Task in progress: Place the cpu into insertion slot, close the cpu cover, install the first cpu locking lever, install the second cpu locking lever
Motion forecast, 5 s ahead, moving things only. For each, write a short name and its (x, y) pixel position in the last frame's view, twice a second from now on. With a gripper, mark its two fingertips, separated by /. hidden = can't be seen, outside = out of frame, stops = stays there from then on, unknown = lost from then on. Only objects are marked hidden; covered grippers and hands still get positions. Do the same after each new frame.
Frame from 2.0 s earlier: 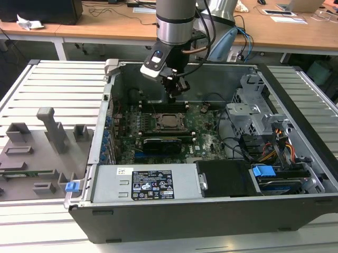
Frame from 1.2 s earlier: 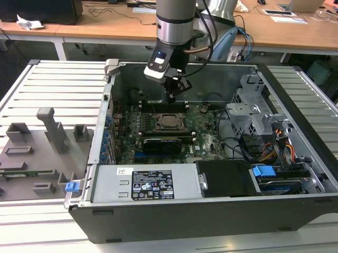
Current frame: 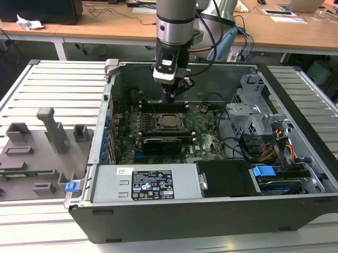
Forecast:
gripper: (170, 103)/(170, 103) (169, 103)/(169, 103) (169, 103)/(169, 103) (169, 103)/(169, 103) (169, 103)/(169, 103) (168, 103)/(168, 103) (168, 103)/(168, 103) (168, 103)/(167, 103) (163, 103)/(163, 103) (162, 104)/(162, 104) (158, 104)/(158, 104)

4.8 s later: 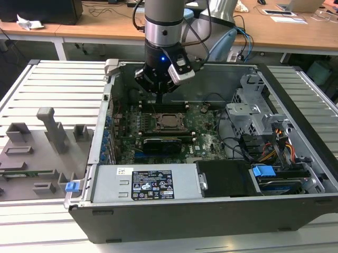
gripper: (159, 104)/(159, 104) (154, 104)/(154, 104) (148, 104)/(148, 104) (146, 104)/(146, 104) (144, 104)/(144, 104) (144, 102)/(144, 102) (145, 102)/(145, 102) (146, 102)/(146, 102) (147, 102)/(147, 102) (149, 102)/(149, 102) (153, 102)/(153, 102)

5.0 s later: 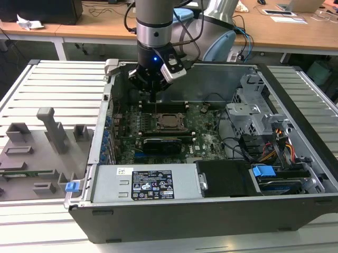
metal cpu locking lever: (156, 108) (163, 108) (167, 109) stops
gripper: (153, 102)/(153, 102) (159, 102)/(158, 102) (163, 102)/(163, 102) (164, 102)/(163, 102) (164, 102)/(164, 102) (164, 102)/(164, 102) (165, 102)/(164, 102) (166, 103)/(166, 103) (167, 103)/(167, 103) stops

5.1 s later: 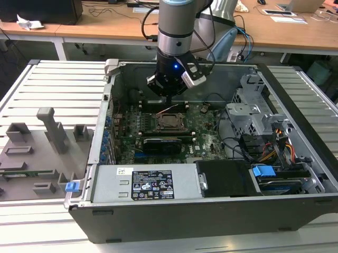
gripper: (168, 105)/(168, 105) (169, 105)/(169, 105) (169, 106)/(169, 106) (171, 106)/(170, 106) (171, 107)/(171, 107) (172, 108)/(172, 108) (173, 109)/(173, 109) (173, 110)/(173, 110) stops

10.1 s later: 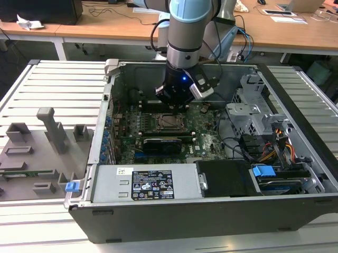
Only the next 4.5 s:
gripper: (175, 114)/(175, 114) (176, 110)/(175, 110) (176, 109)/(176, 109) (177, 114)/(177, 114) (177, 117)/(177, 117) (178, 120)/(178, 120) (177, 120)/(177, 120) (177, 122)/(177, 122) (175, 122)/(174, 122) (171, 124)/(171, 124)

